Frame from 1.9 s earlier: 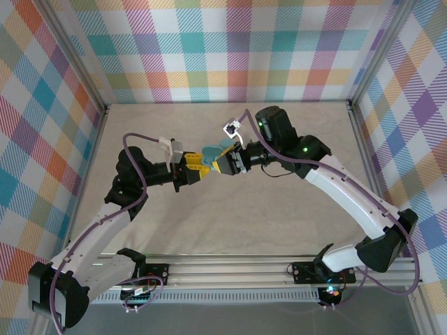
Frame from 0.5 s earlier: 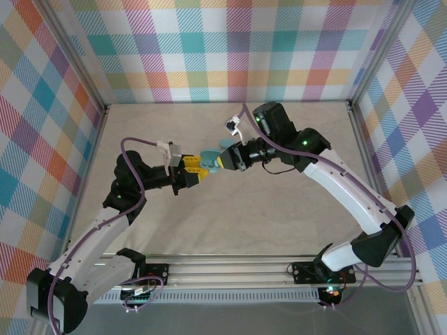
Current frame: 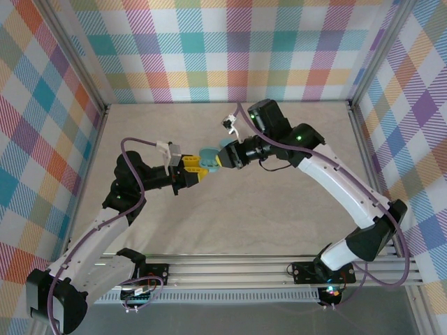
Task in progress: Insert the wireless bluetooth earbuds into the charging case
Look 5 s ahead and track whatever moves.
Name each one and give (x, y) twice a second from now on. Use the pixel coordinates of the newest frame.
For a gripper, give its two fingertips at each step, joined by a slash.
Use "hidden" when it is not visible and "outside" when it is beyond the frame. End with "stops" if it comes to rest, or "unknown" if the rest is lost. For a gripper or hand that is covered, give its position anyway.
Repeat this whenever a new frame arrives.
robot's right gripper: (217, 160)/(220, 158) (215, 159)/(220, 156) (215, 158)/(219, 154) (214, 173)/(223, 163) (214, 169)/(224, 159) (217, 161)/(228, 152) (216, 159)/(227, 151) (218, 153)/(230, 147) (226, 142)/(236, 145) (194, 157)/(201, 158) (193, 163)/(200, 164)

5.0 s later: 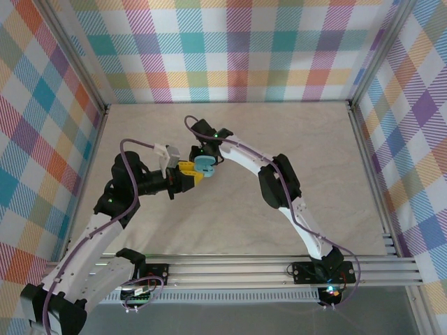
robot's right gripper: (193, 163)/(200, 163) (189, 164)/(196, 165) (195, 168)/(198, 168) (232, 177)/(234, 177) (242, 193)/(246, 189) (242, 177)/(251, 174) (231, 192)/(234, 192) (235, 194)/(237, 194) (243, 184)/(243, 184) (245, 182)/(245, 182) (240, 176)/(249, 177)

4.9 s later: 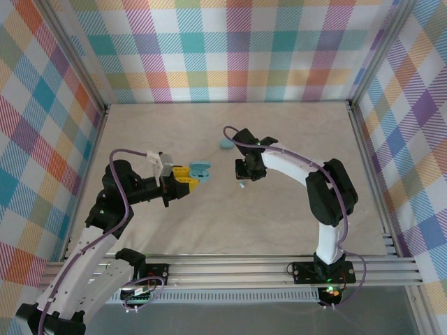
light blue earbud: (242, 185) (242, 185) (243, 184) (244, 184) (246, 186) hidden hidden (197, 167) (193, 165) hidden hidden
robot's right gripper: (241, 176)/(248, 176) (238, 181)/(246, 181) (239, 181)/(243, 181) (239, 183)/(245, 183) (243, 184)/(246, 184) (238, 179)/(241, 179) (219, 172)/(221, 172) (198, 166)/(200, 166) (194, 161)/(196, 161) (190, 163)/(192, 163) (191, 164)/(193, 164)

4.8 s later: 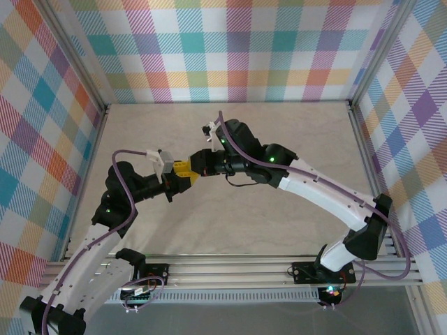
light blue earbud charging case: (199, 164) (199, 164) (199, 165) (199, 164) (199, 163) (200, 162) (202, 162) (206, 157) (211, 154) (216, 150) (222, 170)
robot's left gripper: (193, 167)/(196, 172) (193, 167)/(196, 172) (194, 168)/(196, 172) (193, 166)/(196, 171) (194, 165)/(197, 170) (194, 164)/(197, 169) (195, 162)/(198, 167) (202, 159)/(205, 164) (207, 154)/(209, 159) (198, 147)/(210, 165) (168, 161)/(192, 171)
robot's right gripper: (190, 164)/(192, 164) (190, 165)/(194, 165) (192, 165)/(199, 164) (195, 163)/(202, 162) (196, 159)/(201, 158) (201, 144)/(205, 144) (223, 165)/(231, 163) (212, 152)/(221, 157) (203, 147)/(207, 153) (207, 145)/(210, 149) (218, 167)/(223, 170)

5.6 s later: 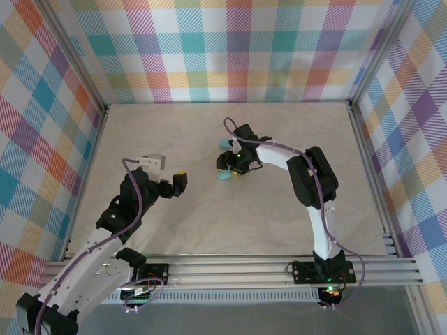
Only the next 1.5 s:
robot's left gripper: (156, 167)/(182, 171) (145, 171)/(170, 171) (135, 174)/(160, 172) (145, 168)/(168, 167)
robot's right gripper: (218, 168)/(229, 171) (251, 148)/(270, 151) (293, 170)/(318, 170) (297, 164)/(320, 165)

